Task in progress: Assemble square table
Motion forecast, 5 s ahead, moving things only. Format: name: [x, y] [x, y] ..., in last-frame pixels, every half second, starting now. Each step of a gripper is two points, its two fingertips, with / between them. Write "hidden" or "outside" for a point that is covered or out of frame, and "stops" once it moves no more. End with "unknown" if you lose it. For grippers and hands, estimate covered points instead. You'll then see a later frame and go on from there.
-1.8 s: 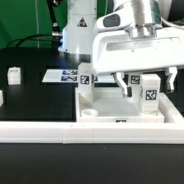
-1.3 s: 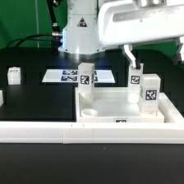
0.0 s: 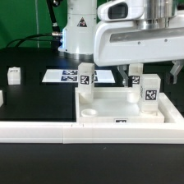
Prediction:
white table leg: [150, 94] [151, 94] [150, 94] [152, 95] [157, 97] [160, 99] stops
white square tabletop: [118, 106] [118, 106] [118, 106] [121, 107] [127, 109] [127, 109] stops
white table leg: [86, 80] [86, 80] [86, 80] [89, 81] [95, 82] stops
white table leg: [135, 80] [135, 80] [135, 80] [139, 81] [145, 83] stops
gripper: [132, 87]/[167, 84] [136, 90]/[165, 89] [143, 89]/[159, 90] [146, 90]/[159, 93] [160, 93]/[165, 97] [157, 90]/[172, 97] [148, 92]/[180, 97] [146, 95]/[182, 96] [155, 95]/[173, 97] [154, 96]/[169, 100] [166, 97]/[171, 103]

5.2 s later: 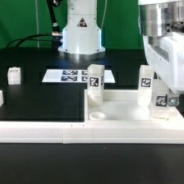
gripper: [167, 97]/[171, 103] [149, 96]/[179, 105] [144, 98]/[181, 100] [152, 98]/[175, 100] [156, 98]/[171, 102] [162, 98]/[168, 104] [161, 98]/[168, 104] [153, 96]/[182, 104] [151, 99]/[182, 101] [155, 99]/[171, 101] [155, 98]/[166, 103]

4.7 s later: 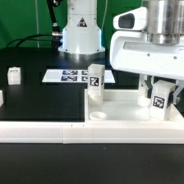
gripper: [155, 99]/[170, 102] [158, 98]/[163, 104] [162, 98]/[160, 104] [163, 98]/[159, 104] [155, 95]/[169, 107] [149, 97]/[181, 105] [154, 99]/[173, 105] [158, 100]/[167, 105] [161, 99]/[163, 106] [163, 100]/[160, 106] [163, 98]/[160, 109]

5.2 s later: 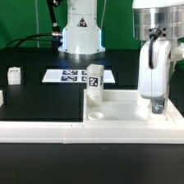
gripper: [163, 97]/[159, 110] [163, 87]/[160, 99] [162, 88]/[160, 100] [130, 64]/[136, 71] [121, 66]/[140, 69] [60, 67]/[86, 68] [53, 69]/[82, 69] [26, 71]/[53, 72] [7, 70]/[32, 72] [6, 73]/[30, 74] outside/[19, 74]

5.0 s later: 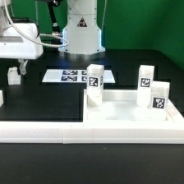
white table leg: [14, 76] [16, 76] [17, 75] [19, 75] [19, 75] [20, 75] [20, 75] [22, 74] [22, 74] [30, 62] [38, 49]
gripper: outside/[19, 74] outside/[20, 76] [2, 77]/[27, 77] [11, 78]/[35, 77] [9, 74]/[33, 73] [9, 76]/[32, 75] [13, 76]/[32, 75] [18, 75]/[27, 75] [18, 75]/[27, 75] [16, 48]/[26, 46] [11, 46]/[22, 45]

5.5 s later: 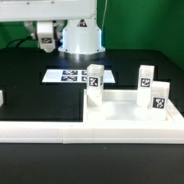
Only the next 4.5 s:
white table leg: [46, 36] [57, 38] [69, 40] [76, 44] [84, 54] [90, 63] [87, 70] [93, 81] [95, 89] [96, 97]
gripper: [42, 38]/[55, 38] [40, 38]/[53, 38] [56, 41]/[70, 40] [64, 41]/[79, 42] [76, 57]/[91, 58] [86, 61]/[101, 61] [79, 66]/[95, 65] [86, 85]/[102, 85] [89, 92]/[104, 92] [87, 98]/[103, 99]

